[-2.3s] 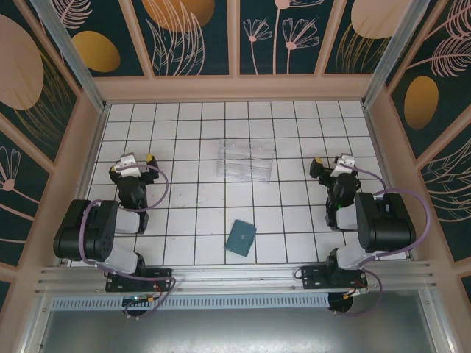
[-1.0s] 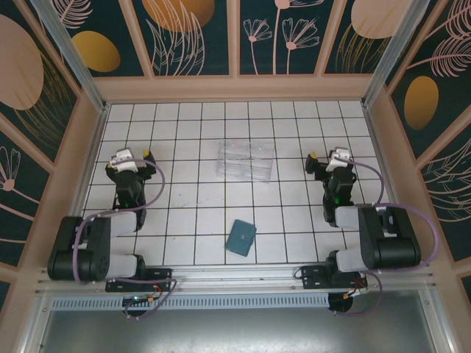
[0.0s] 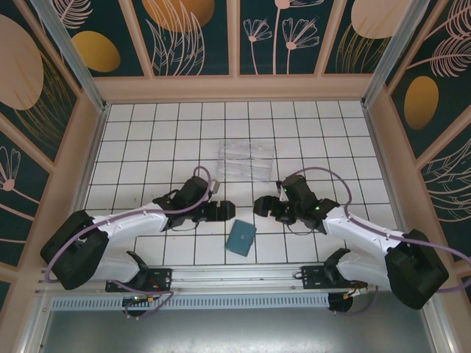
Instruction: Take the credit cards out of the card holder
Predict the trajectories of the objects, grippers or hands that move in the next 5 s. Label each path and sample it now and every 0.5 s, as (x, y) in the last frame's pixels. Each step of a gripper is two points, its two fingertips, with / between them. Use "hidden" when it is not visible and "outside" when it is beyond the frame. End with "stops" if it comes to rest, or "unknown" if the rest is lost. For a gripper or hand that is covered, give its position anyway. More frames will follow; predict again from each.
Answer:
teal card holder: (241, 238) (241, 238) (242, 238) (245, 223) (248, 209) (249, 200) (248, 196) (247, 189) (244, 177) (240, 165) (241, 162)
robot's left gripper: (219, 210)/(236, 209) (228, 232)/(238, 231) (233, 233)/(240, 232) (234, 234)/(239, 233) (236, 200)/(244, 200) (242, 162)/(249, 175) (242, 175)/(242, 195) (240, 186)/(237, 199) (239, 190)/(238, 197) (240, 179)/(240, 183) (234, 160)/(236, 162)
robot's right gripper: (254, 208)/(269, 211) (247, 230)/(261, 234) (243, 228)/(253, 232) (243, 227)/(247, 229) (248, 202)/(251, 202) (256, 188)/(258, 186) (256, 189)/(257, 185) (254, 189)/(255, 185) (250, 186)/(250, 182) (250, 170)/(259, 152) (249, 152)/(262, 146)

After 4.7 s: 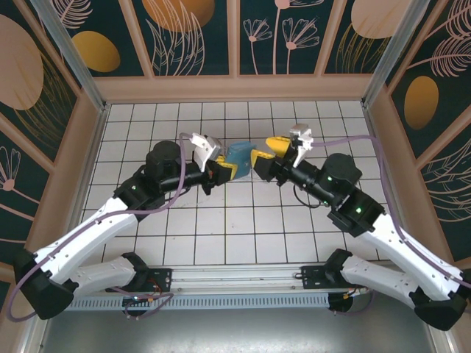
teal card holder: (239, 160) (242, 162) (243, 166) (244, 169) (244, 169) (245, 169) (242, 167) (238, 165) (236, 160) (234, 161) (232, 180)
robot's left gripper: (235, 162)/(237, 164) (238, 163)/(240, 164) (242, 166)/(243, 167) (241, 170)/(243, 172) (242, 170)/(243, 171) (242, 171)/(244, 172) (242, 170)/(243, 171) (236, 165)/(238, 166) (232, 163)/(234, 164) (229, 163)/(230, 166) (227, 181)/(227, 185)
robot's right gripper: (252, 150)/(267, 138) (253, 170)/(263, 159) (247, 179)/(251, 165) (250, 170)/(253, 159) (251, 175)/(253, 164) (251, 172)/(252, 166) (252, 170)/(252, 168) (260, 172)/(263, 162) (246, 161)/(257, 144) (247, 168)/(254, 152) (253, 182)/(257, 166)

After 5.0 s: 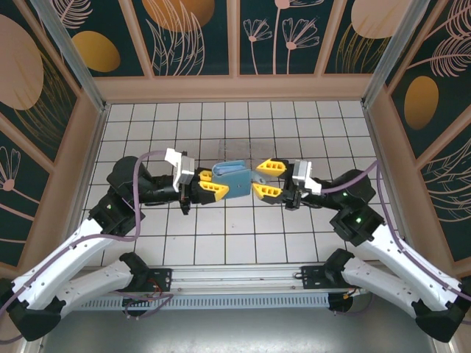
teal card holder: (232, 180) (230, 201) (230, 211) (230, 214) stops
robot's left gripper: (227, 181)/(227, 184) (226, 201)/(226, 204) (229, 211)/(228, 214) stops
robot's right gripper: (253, 182)/(257, 166) (251, 197)/(252, 182) (245, 205)/(243, 192) (245, 210)/(242, 196) (245, 212)/(242, 197) (245, 214)/(241, 198) (243, 213)/(240, 198) (240, 208)/(238, 196) (242, 209)/(240, 197) (242, 205)/(240, 192) (241, 206)/(239, 193)

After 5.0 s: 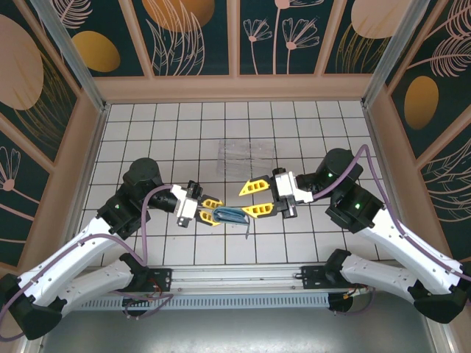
teal card holder: (231, 215) (231, 215) (231, 215) (231, 214) (231, 214) (231, 214) (231, 210) (229, 201) (225, 201) (223, 207) (229, 208)
robot's left gripper: (228, 213)/(227, 216) (228, 213)/(227, 216) (228, 213)/(227, 217) (229, 213)/(228, 216) (229, 212)/(228, 215) (229, 212)/(228, 215) (229, 212)/(228, 215) (228, 196)/(227, 211) (207, 169)/(219, 187) (195, 162)/(213, 171) (203, 174)/(214, 177)
robot's right gripper: (241, 206)/(239, 193) (241, 207)/(239, 194) (241, 208)/(239, 197) (243, 210)/(241, 197) (243, 211)/(240, 197) (241, 208)/(239, 197) (239, 206)/(238, 196) (235, 194)/(235, 194) (234, 188)/(234, 188) (229, 197)/(229, 197) (243, 196)/(243, 196)

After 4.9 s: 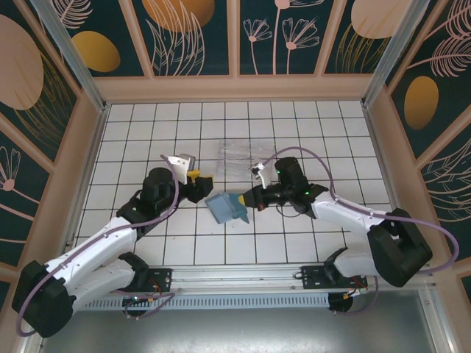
teal card holder: (227, 207) (239, 210) (239, 201) (238, 192) (237, 189) (236, 188) (238, 192) (240, 197) (242, 205) (244, 208) (248, 206)
robot's left gripper: (200, 170)/(213, 174) (214, 186)/(219, 190) (217, 188)/(222, 200) (221, 191)/(224, 201) (218, 189)/(220, 194) (221, 186)/(221, 186) (221, 184)/(221, 184) (226, 190)/(226, 190) (226, 200)/(226, 201) (226, 194)/(227, 197) (219, 161)/(230, 169)
robot's right gripper: (239, 197)/(239, 197) (253, 203)/(253, 203) (257, 194)/(257, 194) (255, 184)/(256, 184) (255, 186)/(255, 186) (254, 190)/(254, 190) (255, 189)/(260, 177) (240, 191)/(244, 174) (230, 196)/(231, 186) (229, 197)/(228, 197) (246, 194)/(246, 193)

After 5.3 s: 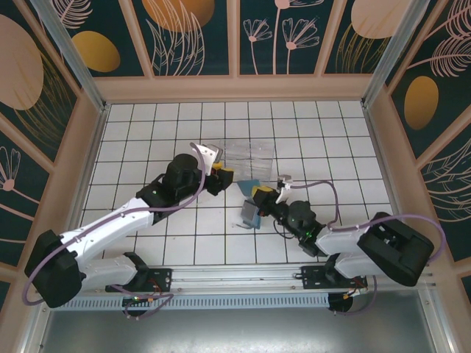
teal card holder: (250, 205) (255, 222) (255, 223) (257, 222) (261, 221) (261, 220) (261, 220) (261, 220) (261, 220) (266, 222) (270, 223)
robot's left gripper: (223, 163)/(234, 168) (232, 171)/(241, 175) (244, 194)/(251, 197) (254, 200)/(260, 201) (263, 195)/(270, 196) (279, 195)/(286, 197) (292, 207)/(298, 209) (259, 165)/(268, 167) (232, 187)/(243, 188) (248, 194)/(258, 195) (257, 210)/(268, 212)
robot's right gripper: (255, 186)/(256, 185) (270, 192)/(276, 195) (278, 191)/(286, 194) (262, 193)/(274, 190) (267, 199)/(281, 199) (291, 193)/(306, 198) (297, 187)/(311, 193) (276, 197)/(291, 200) (258, 207)/(276, 207) (272, 207)/(279, 208) (280, 207)/(280, 207)

